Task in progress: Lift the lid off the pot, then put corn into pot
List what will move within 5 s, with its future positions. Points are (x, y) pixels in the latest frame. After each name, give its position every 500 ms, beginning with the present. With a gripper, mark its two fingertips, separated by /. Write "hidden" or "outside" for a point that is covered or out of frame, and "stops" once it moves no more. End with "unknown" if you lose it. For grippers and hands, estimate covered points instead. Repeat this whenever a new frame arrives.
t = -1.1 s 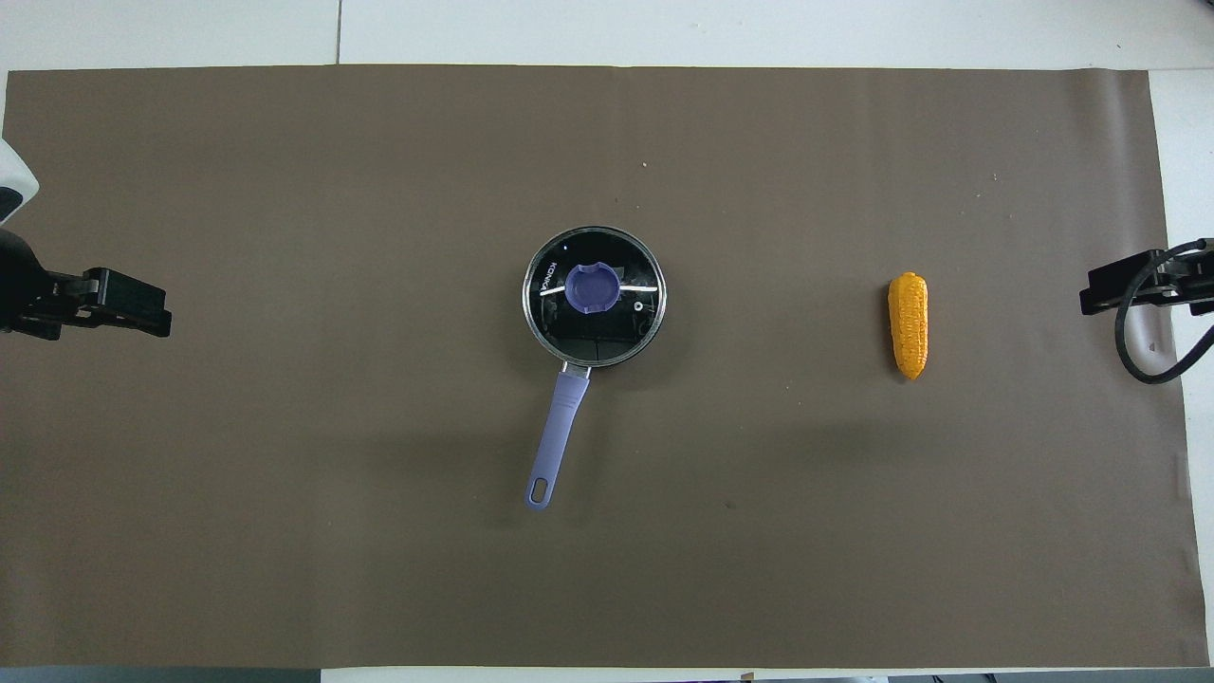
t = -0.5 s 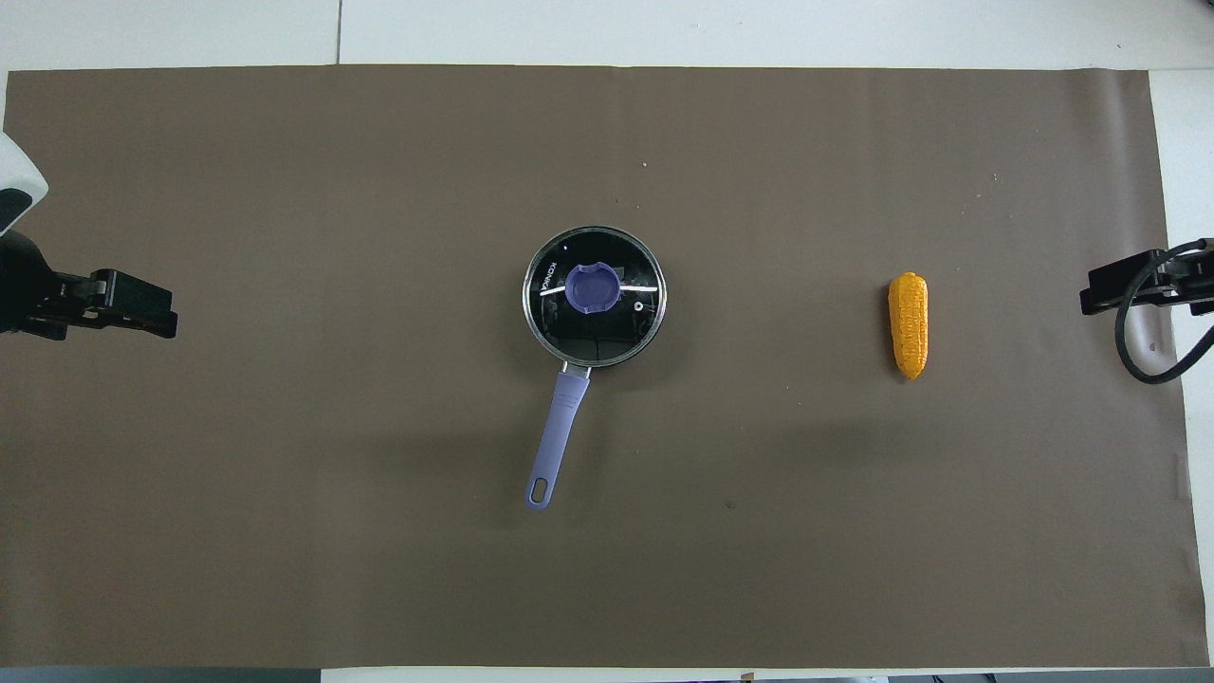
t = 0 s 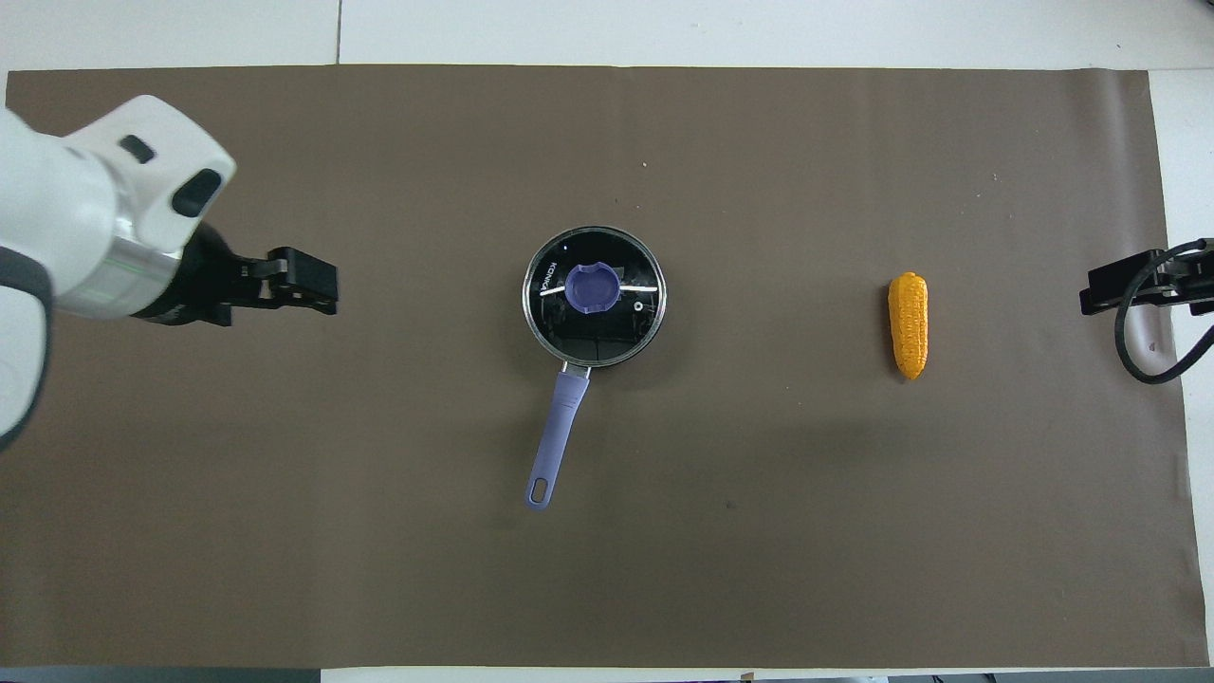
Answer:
glass lid with purple knob: (594, 296) (594, 296) (594, 296) (594, 296) (594, 296) (594, 296) (594, 296) (594, 296) (584, 292) (509, 269) (323, 240)
robot's left gripper: (331, 300)/(234, 312) (611, 278)/(530, 291) (623, 273)/(545, 283) (623, 279)/(548, 289) (623, 280)/(550, 290) (625, 283)/(556, 292) (629, 290)/(568, 297) (621, 290)/(570, 296) (623, 285)/(570, 292) (540, 257)/(480, 268) (323, 224)/(266, 231)
robot's right gripper: (1193, 304)/(1090, 303) (1193, 304)/(1090, 303) (1193, 304)/(1090, 303) (1193, 304)/(1090, 303) (1193, 304)/(1090, 303) (1193, 304)/(1090, 303) (1193, 307)/(1090, 306) (1186, 303)/(1084, 305) (998, 284)/(920, 287) (946, 326)/(879, 326) (923, 333)/(890, 333)

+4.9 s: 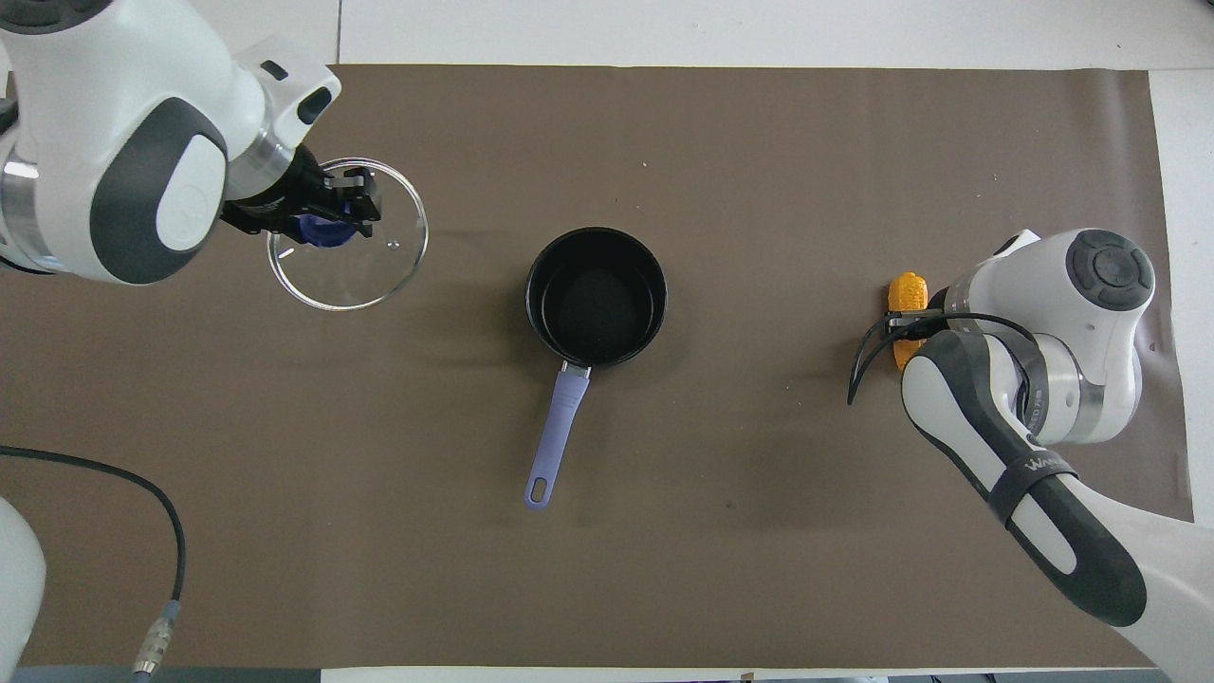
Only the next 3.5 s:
glass lid with purple knob: (347, 233) (227, 269) (224, 318) (233, 331) stops
yellow corn cob: (909, 324) (901, 306) (749, 269) hidden hidden hidden (596, 309) (596, 309)
robot's left gripper: (364, 226)/(306, 233) (233, 264)/(181, 269) (231, 314)/(182, 320) (238, 327)/(190, 333) (239, 325)/(192, 328) (245, 324)/(179, 325) (220, 279)/(144, 281) (187, 288)/(93, 291)
robot's right gripper: (927, 333)/(887, 333) (917, 318)/(886, 319) (769, 284)/(733, 282) (620, 296)/(587, 294) (603, 302)/(572, 301) (611, 311)/(575, 309) (689, 259)/(609, 255) (993, 207)/(895, 212)

